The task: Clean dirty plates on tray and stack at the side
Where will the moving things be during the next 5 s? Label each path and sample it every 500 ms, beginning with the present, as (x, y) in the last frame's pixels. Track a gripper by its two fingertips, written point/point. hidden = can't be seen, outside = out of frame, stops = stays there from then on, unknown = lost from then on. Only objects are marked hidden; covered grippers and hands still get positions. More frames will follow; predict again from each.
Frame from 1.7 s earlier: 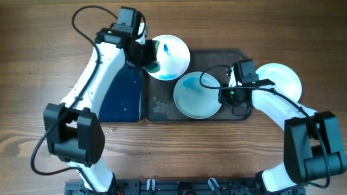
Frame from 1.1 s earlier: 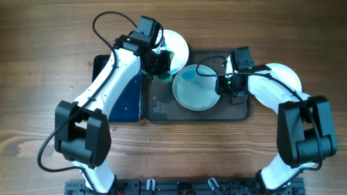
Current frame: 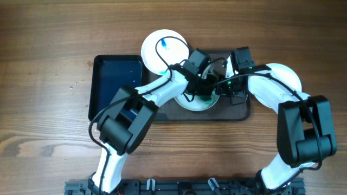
green and yellow sponge: (208, 88) (201, 85) (195, 83) (192, 83) (194, 91) (175, 76) (165, 59) stops
pale blue-smeared plate: (196, 88) (196, 88) (195, 88) (195, 88) (195, 88) (200, 85) (224, 71) (239, 50) (252, 51) (265, 66) (278, 83)
robot's left gripper: (210, 92)/(210, 92) (189, 74)/(189, 74) (193, 91)/(194, 91) (185, 88)/(186, 88) (202, 93)/(202, 93) (172, 71)/(172, 71) (164, 60)/(164, 60) stops
robot's right gripper: (218, 91)/(218, 91) (218, 91)/(218, 91) (218, 91)/(218, 91) (218, 91)/(218, 91) (218, 91)/(218, 91) (218, 91)/(218, 91) (255, 76)/(256, 76) (262, 57)/(262, 57) (265, 56)/(265, 56) (265, 75)/(265, 75) (298, 100)/(298, 100)

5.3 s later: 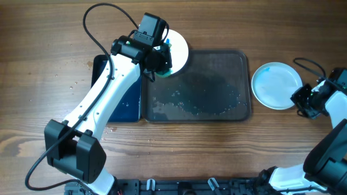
green and yellow sponge: (165, 61) (144, 61) (137, 61) (130, 61) (130, 61) (134, 63) (138, 64) (147, 64) (149, 64) (145, 64) (144, 64)
white plate with blue stains: (165, 51) (165, 51) (165, 51) (164, 51) (165, 56) (172, 77) (186, 89) (184, 82) (183, 77) stops
robot's left gripper: (163, 62)/(163, 62) (143, 61)/(144, 61) (128, 63)/(128, 63) (128, 64)/(128, 63) (128, 64)/(128, 64) (135, 65)/(136, 65) (139, 66)/(139, 66) (151, 66)/(151, 66) (151, 66)/(151, 66) (143, 65)/(143, 65) (143, 66)/(143, 66)
robot's right gripper: (291, 97)/(296, 103) (219, 56)/(228, 58) (187, 48)/(196, 50) (181, 54)/(187, 55) (185, 61)/(187, 62) (193, 78)/(193, 78) (209, 85)/(209, 85) (208, 78)/(213, 79) (213, 70)/(218, 71) (201, 87)/(210, 94) (201, 91)/(203, 93)

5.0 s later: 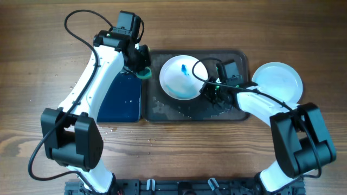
green and yellow sponge: (144, 64) (144, 64) (144, 64) (144, 64) (158, 63) (165, 68) (169, 77) (172, 86) (173, 85) (174, 82) (176, 79)
white plate with blue stains: (183, 77) (184, 82) (188, 75) (188, 77) (188, 77) (187, 78) (184, 83) (181, 87) stops
robot's left gripper: (143, 66)/(143, 66) (143, 66)/(143, 66) (143, 66)/(143, 66) (143, 66)/(143, 66) (159, 67)/(160, 67) (164, 67)/(164, 67) (165, 74)/(165, 74) (172, 90)/(173, 90) (181, 87)/(182, 87) (169, 82)/(169, 82) (181, 82)/(181, 82)
robot's right gripper: (201, 91)/(203, 93) (209, 83)/(209, 83) (205, 59)/(205, 59) (210, 68)/(227, 69) (213, 84)/(221, 90) (208, 86)/(208, 86) (207, 92)/(207, 92) (202, 90)/(202, 90) stops

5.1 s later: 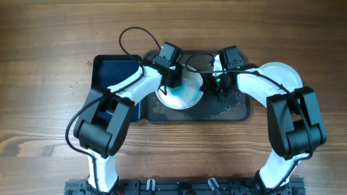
green and yellow sponge: (176, 79) (177, 93) (174, 82) (173, 83) (172, 89) (172, 94) (160, 85) (149, 75) (140, 67) stops
white plate with blue stains: (179, 87) (179, 90) (179, 88) (179, 89) (179, 92) (178, 94) (186, 87) (193, 80) (199, 74) (203, 72) (213, 69)
robot's left gripper: (174, 78)/(174, 78) (176, 101)/(176, 101) (176, 81)/(176, 81) (173, 97)/(173, 97) (177, 81)/(177, 81) (175, 98)/(175, 98) (157, 76)/(157, 76) (141, 69)/(141, 69) stops
robot's right gripper: (201, 90)/(201, 90) (200, 90)/(200, 90) (201, 90)/(201, 90) (200, 90)/(200, 90) (201, 90)/(201, 90) (200, 90)/(200, 90) (200, 90)/(200, 90) (214, 83)/(214, 83) (227, 71)/(227, 71) (229, 57)/(229, 57) (226, 74)/(226, 74)

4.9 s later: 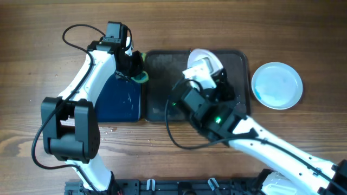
green and yellow sponge: (140, 68) (140, 69) (140, 69) (123, 72) (115, 81) (108, 88) stops
white plate with blue stains: (206, 70) (239, 64) (282, 82) (277, 86) stops
robot's left gripper: (141, 71)/(141, 71) (140, 72)/(140, 72) (140, 72)/(140, 72) (119, 75)/(120, 75) (111, 86)/(111, 86) (98, 88)/(122, 82) (86, 66)/(113, 61) stops
robot's right gripper: (224, 71)/(224, 71) (270, 72)/(271, 73) (304, 94)/(305, 94) (289, 69)/(304, 83) (278, 66)/(295, 78) (277, 69)/(294, 80) (288, 94)/(322, 103) (287, 105)/(323, 113) (255, 100)/(287, 97) (248, 99)/(273, 100) (245, 100)/(272, 99)

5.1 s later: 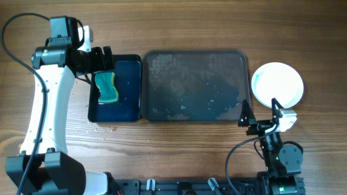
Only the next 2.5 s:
robot's left gripper: (86, 66)/(113, 61) (72, 55)/(104, 52) (90, 101)/(120, 104) (91, 104)/(121, 107) stops

